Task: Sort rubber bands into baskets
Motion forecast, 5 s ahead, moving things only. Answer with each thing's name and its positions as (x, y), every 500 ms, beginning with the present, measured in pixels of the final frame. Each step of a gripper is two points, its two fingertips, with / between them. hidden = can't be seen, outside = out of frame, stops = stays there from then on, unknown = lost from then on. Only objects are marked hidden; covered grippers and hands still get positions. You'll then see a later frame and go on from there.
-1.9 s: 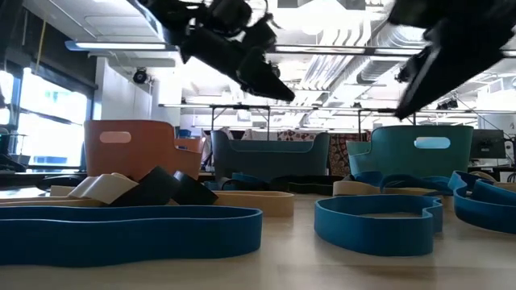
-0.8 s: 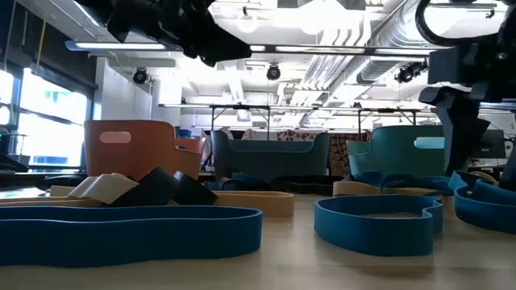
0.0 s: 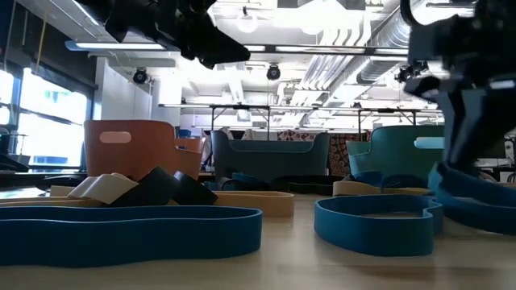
blue rubber band: (476, 199) (395, 123) (322, 80) (305, 89) (289, 90) (274, 91) (258, 92) (216, 103) (185, 90) (169, 115) (170, 135)
robot's left gripper: (249, 56)/(247, 53) (248, 50)/(245, 46) (242, 56)/(239, 52) (241, 56)/(238, 50) (240, 86)/(240, 81) (259, 91)/(262, 80) (262, 84)/(263, 78) (241, 99)/(241, 99) (198, 90)/(198, 90) (174, 121)/(174, 121) (164, 153)/(164, 153)
robot's right gripper: (450, 167)/(450, 167) (382, 82)/(382, 82) (323, 50)/(323, 50) (308, 60)/(308, 60) (281, 72)/(281, 72) (276, 66)/(276, 66) (272, 63)/(272, 63) (267, 67)/(273, 65) (270, 74)/(275, 72) (281, 89)/(281, 89) (280, 90)/(280, 90)

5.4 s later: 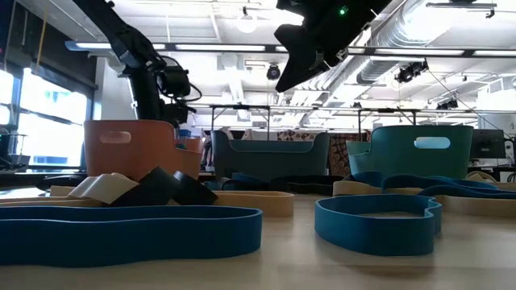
black rubber band: (61, 183) (61, 183) (61, 183) (61, 183) (61, 183) (61, 183) (61, 183) (85, 168) (146, 130) (205, 103) (238, 114)
robot's left gripper: (161, 164)/(161, 164) (163, 153)/(165, 154) (173, 117)/(175, 117) (159, 83)/(157, 82) (102, 117)/(95, 115) (89, 148)/(75, 148) (72, 179)/(52, 183) (65, 182)/(57, 184) (132, 148)/(132, 148) (213, 102)/(213, 102) (247, 116)/(247, 116)
robot's right gripper: (279, 89)/(279, 89) (279, 89)/(279, 89) (281, 89)/(281, 89) (285, 90)/(285, 90) (288, 90)/(288, 90) (288, 90)/(288, 90) (288, 90)/(288, 90) (288, 90)/(288, 90) (291, 88)/(291, 88) (298, 98)/(298, 98) (298, 99)/(298, 99)

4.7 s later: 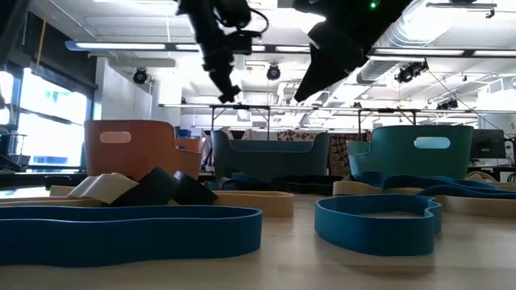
black rubber band: (229, 95) (244, 126) (241, 142) hidden hidden hidden hidden hidden hidden hidden hidden
robot's left gripper: (232, 102)/(232, 102) (247, 130)/(247, 130) (243, 152)/(243, 152) (240, 160)/(240, 160) (240, 161)/(239, 161) (230, 153)/(228, 154) (259, 115)/(259, 115) (267, 109)/(267, 109) (262, 94)/(262, 94) (260, 85)/(260, 85) (246, 93)/(246, 93)
robot's right gripper: (298, 99)/(298, 99) (297, 99)/(297, 99) (296, 98)/(296, 98) (296, 99)/(296, 99) (296, 98)/(296, 98) (296, 99)/(296, 99) (288, 96)/(288, 96) (299, 123)/(299, 123) (338, 108)/(338, 108) (419, 153)/(419, 152) (468, 166)/(464, 159)

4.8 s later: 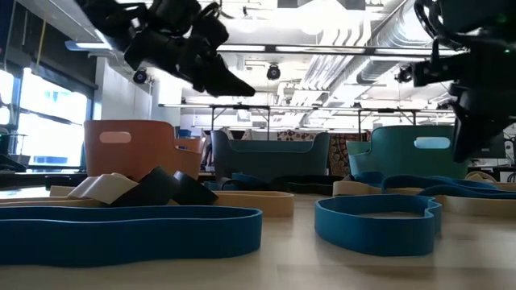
tan rubber band: (481, 180) (481, 180) (481, 180) (481, 180) (481, 180) (482, 181) (477, 168) (438, 135) (395, 105) (400, 122) hidden
blue rubber band: (451, 184) (451, 184) (451, 184) (451, 184) (451, 184) (451, 184) (451, 180) (440, 181) (432, 184) stops
robot's left gripper: (254, 93)/(254, 93) (232, 94)/(232, 94) (228, 86)/(228, 86) (228, 86)/(228, 86) (228, 86)/(228, 86) stops
robot's right gripper: (457, 160)/(456, 155) (475, 184)/(470, 175) (485, 188)/(483, 188) (467, 150)/(467, 150) (473, 161)/(465, 159) (489, 185)/(482, 182) (501, 176)/(500, 175) (433, 103)/(433, 103) (393, 74)/(393, 74) (405, 97)/(405, 97) (400, 146)/(400, 146)

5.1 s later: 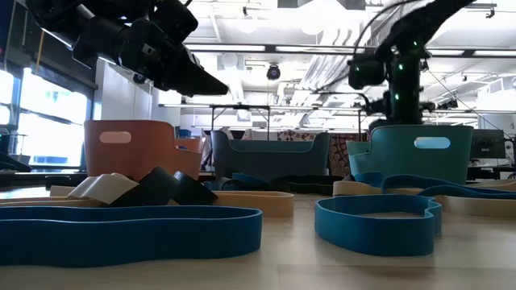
blue rubber band: (432, 184) (432, 184) (432, 184) (432, 184) (432, 184) (432, 184) (432, 184) (402, 166) (331, 137) (311, 120) (293, 108)
robot's left gripper: (226, 90)/(226, 90) (227, 90)/(227, 90) (226, 91)/(226, 91) (227, 91)/(227, 91) (226, 87)/(226, 87) (225, 89)/(225, 89) (224, 90)/(224, 90) (224, 86)/(224, 86) (232, 75)/(227, 72) (253, 73)/(251, 73) (259, 69)/(259, 70)
robot's right gripper: (403, 154)/(403, 154) (406, 171)/(411, 169) (392, 136)/(393, 135) (371, 102)/(372, 102) (382, 118)/(384, 120) (408, 183)/(416, 178) (411, 198)/(412, 197) (384, 155)/(384, 155) (317, 108)/(317, 108) (295, 84)/(295, 84) (286, 72)/(286, 72)

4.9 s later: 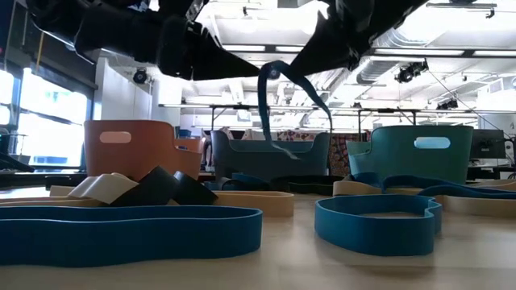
blue rubber band: (295, 110) (285, 97) (297, 98) (244, 102) (189, 106) (160, 126) hidden (165, 150) (171, 153) hidden hidden
robot's left gripper: (258, 71)/(258, 71) (261, 65)/(262, 65) (261, 64)/(261, 64) (242, 60)/(242, 60) (195, 68)/(195, 68) (167, 95)/(167, 96) (159, 141)/(159, 141) (165, 151)/(165, 152) (179, 137)/(181, 140) (200, 107)/(201, 107) (189, 91)/(189, 91)
robot's right gripper: (288, 74)/(288, 74) (279, 60)/(279, 60) (279, 59)/(280, 60) (285, 63)/(289, 71) (286, 65)/(292, 72) (289, 69)/(294, 75) (290, 70)/(295, 76) (290, 70)/(294, 76) (291, 73)/(296, 78) (299, 83)/(304, 88) (297, 105)/(301, 110)

